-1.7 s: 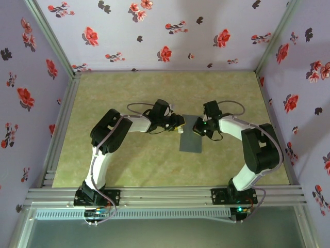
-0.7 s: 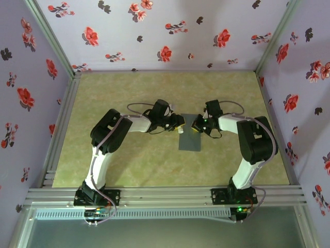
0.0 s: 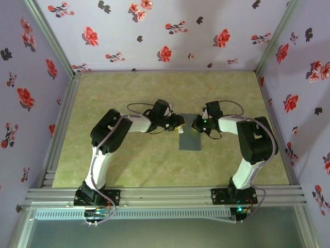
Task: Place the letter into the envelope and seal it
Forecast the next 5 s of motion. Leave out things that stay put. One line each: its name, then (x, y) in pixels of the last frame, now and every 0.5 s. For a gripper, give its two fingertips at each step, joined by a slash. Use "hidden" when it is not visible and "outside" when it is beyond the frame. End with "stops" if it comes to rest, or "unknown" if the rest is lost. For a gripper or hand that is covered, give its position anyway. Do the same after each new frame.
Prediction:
white glue stick: (179, 126) (179, 126) (179, 126) (180, 126) (182, 127) (185, 130) (183, 130) (175, 118) (163, 99) (160, 92) (162, 88)
robot's left gripper: (183, 126)/(185, 124) (183, 126)/(185, 124) (183, 126)/(185, 124) (183, 126)/(186, 124) (188, 129)/(191, 128) (188, 130)/(191, 128) (186, 130)/(189, 128) (179, 117)/(182, 115) (164, 92)/(167, 90) (164, 90)/(166, 88) (167, 85)/(169, 83)
robot's right gripper: (193, 129)/(193, 129) (194, 128)/(195, 128) (197, 130)/(197, 130) (197, 134)/(197, 134) (198, 142)/(198, 142) (197, 142)/(197, 142) (197, 140)/(198, 140) (194, 124)/(198, 127) (185, 100)/(191, 106) (183, 103)/(187, 109) (174, 106)/(177, 110)

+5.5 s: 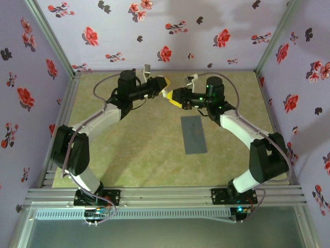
white glue stick: (162, 88) (163, 88) (163, 88) (162, 89) (162, 92) (164, 94) (167, 94) (168, 92) stops
robot's left gripper: (168, 85)/(170, 82) (169, 85)/(171, 82) (169, 84)/(171, 82) (168, 87)/(170, 84) (169, 91)/(171, 88) (168, 93)/(170, 90) (173, 93)/(175, 90) (174, 87)/(176, 85) stops
robot's right gripper: (167, 96)/(170, 101) (165, 94)/(167, 96) (165, 94)/(165, 95) (163, 96)/(165, 97) (163, 100)/(166, 100) (163, 102)/(166, 102) (172, 99)/(178, 101) (173, 99)/(175, 101) (172, 94)/(173, 96) (171, 95)/(172, 96) (168, 95)/(169, 97)

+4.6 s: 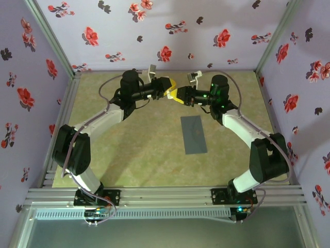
white glue stick: (168, 89) (167, 89) (166, 91) (164, 94) (163, 95) (167, 92) (162, 86) (164, 87) stops
robot's left gripper: (175, 86)/(176, 83) (174, 86)/(175, 83) (173, 87)/(175, 85) (170, 93)/(172, 90) (168, 96)/(170, 93) (174, 91)/(175, 88) (170, 82)/(170, 80) (173, 84)/(173, 82) stops
robot's right gripper: (171, 95)/(171, 96) (168, 95)/(169, 97) (167, 97)/(168, 98) (163, 102)/(166, 102) (162, 105)/(166, 104) (168, 103)/(176, 103) (174, 99)/(177, 103) (170, 92)/(171, 96) (166, 93)/(166, 96) stops

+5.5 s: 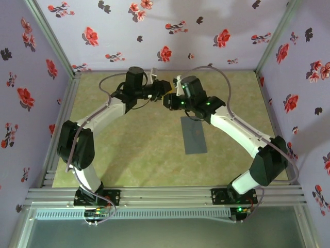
white glue stick: (166, 91) (164, 93) (164, 95) (163, 102) (163, 108) (164, 112) (164, 115) (166, 120) (166, 122) stops
robot's left gripper: (173, 91)/(175, 89) (172, 95)/(174, 92) (173, 95)/(176, 93) (168, 99)/(170, 100) (166, 108)/(169, 112) (169, 107)/(171, 112) (170, 114)/(171, 118) (170, 121)/(172, 125) (172, 120)/(173, 125) (171, 122)/(172, 126) (169, 126)/(171, 129)
robot's right gripper: (163, 101)/(167, 101) (164, 104)/(167, 103) (176, 107)/(185, 106) (192, 105)/(203, 106) (189, 105)/(200, 107) (188, 105)/(199, 108) (200, 107)/(211, 112) (214, 114)/(226, 121) (216, 120)/(228, 126) (218, 122)/(229, 127) (219, 125)/(229, 128)

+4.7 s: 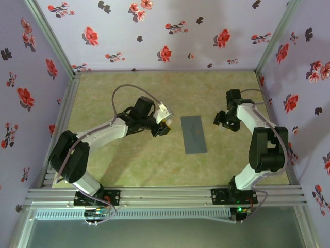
white glue stick: (166, 125) (166, 125) (166, 125) (166, 125) (166, 125) (167, 127) (167, 131) stops
clear glue cap: (222, 128) (222, 128) (222, 128) (222, 128) (222, 128) (219, 125) (206, 117) (191, 117) (181, 122) (179, 124) (178, 125)
robot's left gripper: (169, 125)/(171, 129) (169, 126)/(171, 129) (169, 126)/(171, 129) (169, 126)/(171, 130) (169, 126)/(171, 130) (170, 127)/(172, 131) (173, 132)/(174, 135) stops
robot's right gripper: (218, 124)/(228, 129) (220, 125)/(228, 128) (220, 126)/(226, 128) (221, 126)/(225, 128) (221, 126)/(225, 127) (220, 123)/(223, 124) (206, 113)/(209, 115) (187, 114)/(189, 115) (180, 120)/(181, 121) (176, 123)/(178, 124) (176, 124)/(178, 125)

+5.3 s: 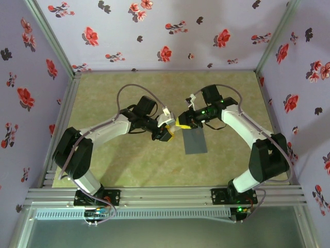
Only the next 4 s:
white glue stick: (168, 132) (168, 132) (167, 133) (166, 135) (164, 135) (162, 134) (159, 132) stops
clear glue cap: (177, 127) (176, 126) (175, 128) (173, 129) (170, 129) (167, 128) (163, 125) stops
robot's left gripper: (173, 134)/(174, 137) (173, 134)/(174, 137) (173, 135)/(174, 138) (173, 136)/(174, 139) (170, 137)/(171, 140) (169, 134)/(171, 136) (165, 131)/(167, 133) stops
robot's right gripper: (176, 125)/(178, 126) (175, 124)/(177, 125) (174, 126)/(175, 127) (172, 128)/(173, 128) (168, 128)/(170, 129) (166, 125)/(168, 126) (161, 123)/(163, 123) stops

